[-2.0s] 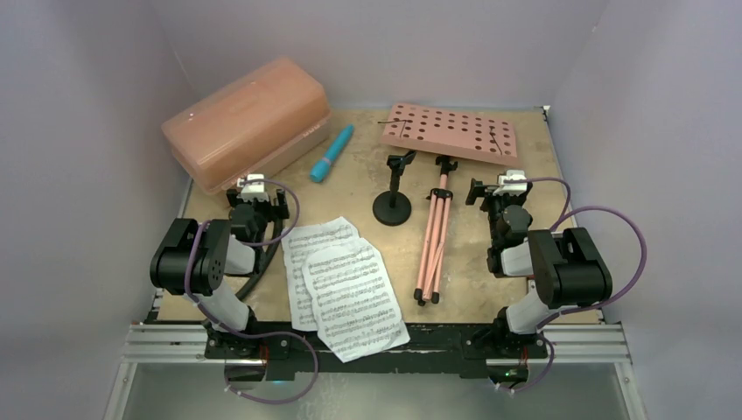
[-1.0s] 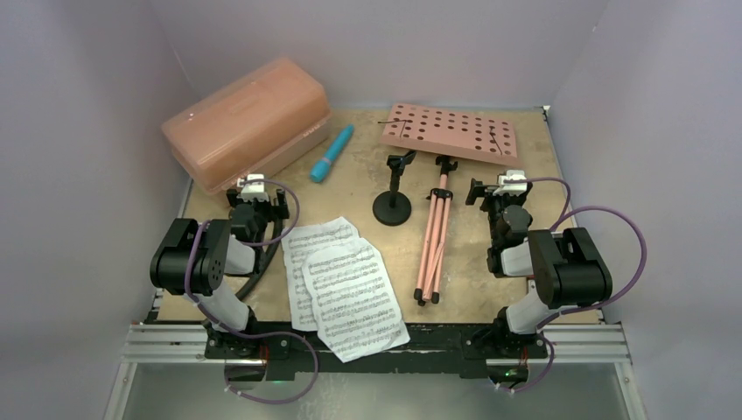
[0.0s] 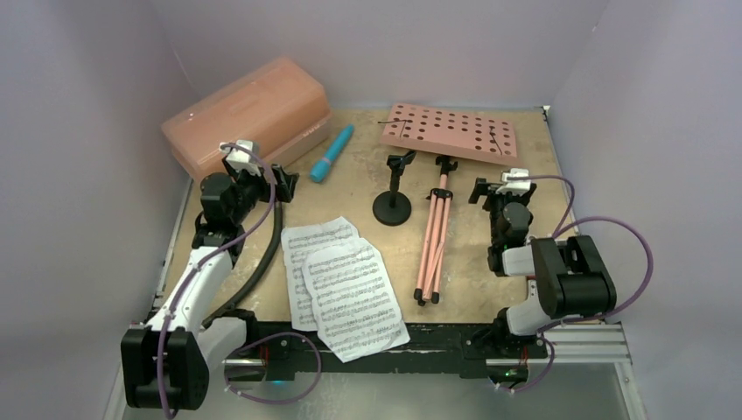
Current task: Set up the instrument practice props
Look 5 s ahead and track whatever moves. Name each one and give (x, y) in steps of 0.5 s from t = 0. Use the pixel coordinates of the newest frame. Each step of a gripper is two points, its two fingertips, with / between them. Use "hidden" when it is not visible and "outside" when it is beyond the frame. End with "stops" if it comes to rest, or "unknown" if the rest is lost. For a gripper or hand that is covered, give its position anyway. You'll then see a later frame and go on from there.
black microphone stand: (393, 194) (393, 194) (393, 194) (393, 194) (393, 194) (382, 191) (363, 187) (348, 181) (341, 176) stops
left gripper: (275, 165)/(297, 175) (265, 152)/(287, 173) (264, 154)/(294, 180) (270, 144)/(308, 169) (270, 136)/(313, 161) (268, 134)/(312, 158) (267, 134)/(311, 158) (266, 133)/(310, 157) (263, 126)/(309, 151) (263, 117)/(311, 143) (324, 127)/(366, 160)
right gripper: (475, 182)/(534, 186) (480, 141)/(501, 159) (453, 146)/(474, 168) (408, 153)/(431, 175) (388, 156)/(406, 174) (376, 153)/(389, 168) (357, 147)/(368, 161) (337, 141)/(349, 156) (335, 135)/(350, 155) (369, 133)/(395, 147) (410, 160)/(439, 174)

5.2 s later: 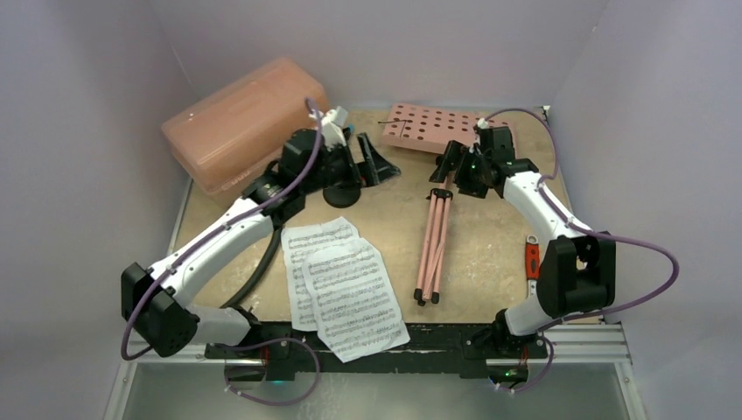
left gripper: (362, 135)/(400, 172) (422, 179)/(435, 219) (446, 215)/(442, 256) (436, 223)/(429, 260) (439, 216)/(432, 253) (426, 203)/(429, 242) (417, 194)/(427, 234) (417, 194)/(427, 233) (415, 195)/(424, 231) (421, 199)/(429, 234) (422, 195)/(433, 230)
right gripper: (430, 178)/(459, 193) (441, 179)/(467, 201) (450, 173)/(473, 204) (446, 177)/(471, 199) (445, 180)/(466, 201) (443, 181)/(460, 196) stops

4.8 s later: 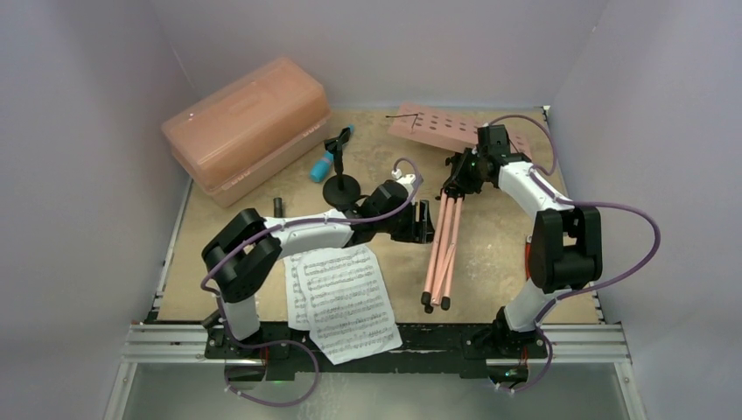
pink tripod music stand: (453, 182) (453, 182) (452, 182) (453, 178) (455, 161) (460, 121) (447, 97) (441, 95) (438, 98) (436, 98) (433, 91)
left gripper: (425, 202)/(432, 237) (415, 181)/(435, 218) (426, 185)/(446, 222) (430, 194)/(447, 224) (433, 192)/(449, 216) (438, 179)/(452, 198) (434, 187)/(444, 201) (426, 179)/(434, 190) (422, 170)/(428, 181) (419, 169)/(425, 180) (415, 168)/(421, 180)
right gripper: (446, 183)/(459, 193) (445, 183)/(458, 193) (445, 183)/(458, 192) (446, 179)/(458, 188) (447, 163)/(460, 174) (448, 132)/(461, 143) (434, 134)/(447, 149) (432, 141)/(444, 153) (435, 142)/(446, 153) (433, 141)/(445, 153) (431, 135)/(443, 147)

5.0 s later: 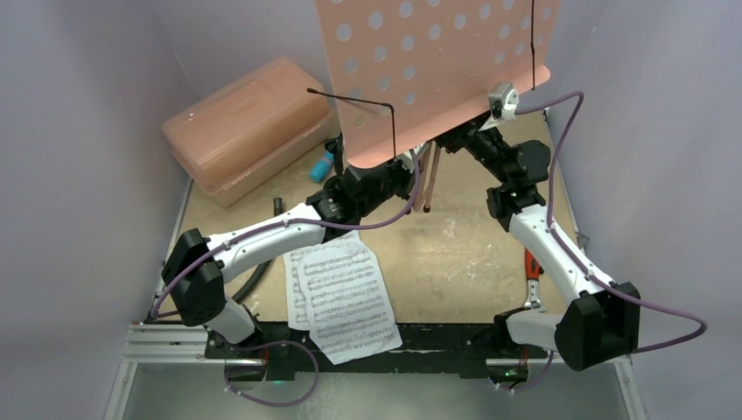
pink tripod music stand: (434, 92) (431, 88) (430, 87) (429, 85) (427, 85) (426, 88) (429, 115) (443, 116) (454, 117) (454, 122) (451, 129)
left gripper: (415, 168)/(421, 180) (414, 167)/(419, 179) (413, 167)/(417, 179) (413, 166)/(417, 178) (412, 166)/(416, 178) (411, 169)/(415, 181) (412, 193)/(415, 204) (405, 201)/(408, 215) (400, 207)/(401, 223) (396, 206)/(397, 224) (379, 196)/(387, 218)
right gripper: (431, 136)/(443, 147) (429, 132)/(441, 144) (428, 131)/(439, 143) (427, 129)/(438, 141) (425, 129)/(436, 140) (423, 131)/(435, 143) (431, 160)/(441, 171) (437, 166)/(448, 177) (442, 168)/(453, 180) stops

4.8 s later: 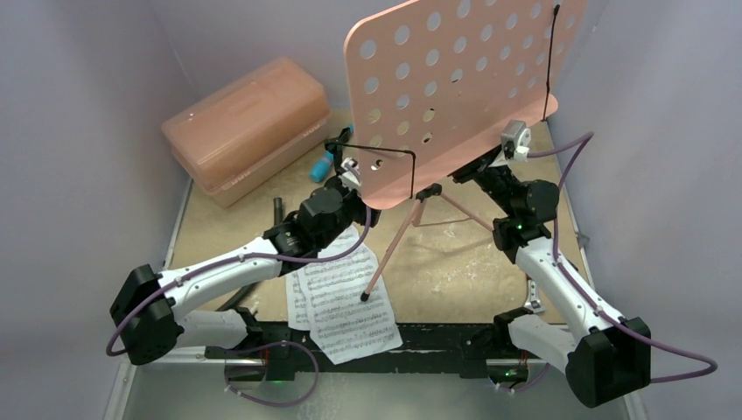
pink tripod music stand: (451, 130) (451, 128) (450, 124) (451, 119) (459, 103) (467, 88) (473, 78) (475, 66) (492, 50) (494, 41) (493, 41)
left gripper: (376, 193)/(380, 217) (385, 202)/(399, 219) (394, 211)/(405, 226) (401, 217)/(409, 230) (399, 208)/(406, 221) (404, 198)/(409, 210) (416, 186)/(421, 198) (426, 169)/(431, 180) (432, 161)/(437, 172) (428, 152)/(433, 164) (426, 152)/(431, 164)
right gripper: (443, 168)/(453, 181) (443, 167)/(453, 180) (442, 165)/(453, 178) (442, 162)/(453, 175) (447, 153)/(457, 166) (452, 144)/(462, 156) (457, 135)/(468, 149) (461, 123)/(471, 136) (469, 111)/(480, 121) (468, 100)/(479, 111) (467, 99)/(480, 108)

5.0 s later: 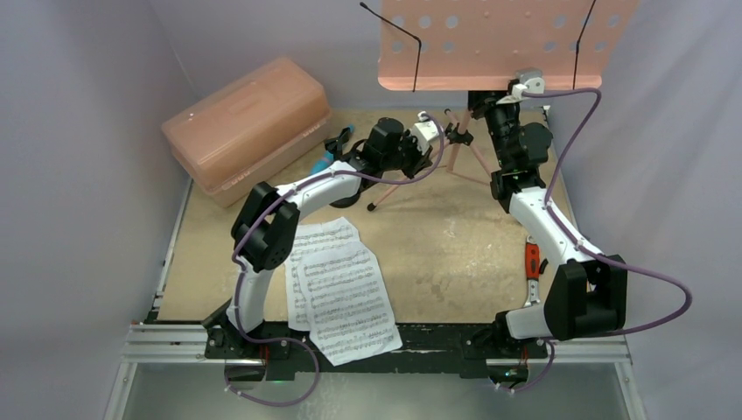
pink tripod music stand: (493, 41) (481, 42) (473, 45) (469, 48) (467, 49) (460, 49) (457, 61) (457, 72) stops
left gripper: (425, 152)/(431, 164) (423, 148)/(427, 160) (420, 147)/(425, 159) (418, 147)/(423, 159) (416, 147)/(421, 159) (411, 146)/(416, 157) (406, 151)/(412, 164) (403, 156)/(408, 170) (389, 161)/(400, 185) (362, 173)/(377, 192) (335, 188)/(350, 208)
right gripper: (467, 99)/(480, 108) (448, 95)/(477, 89) (441, 120)/(475, 112) (442, 148)/(468, 146) (450, 153)/(464, 157) (450, 155)/(462, 161) (446, 164)/(460, 169) (441, 174)/(460, 172) (432, 187)/(461, 170) (435, 191)/(467, 171) (441, 190)/(474, 175)

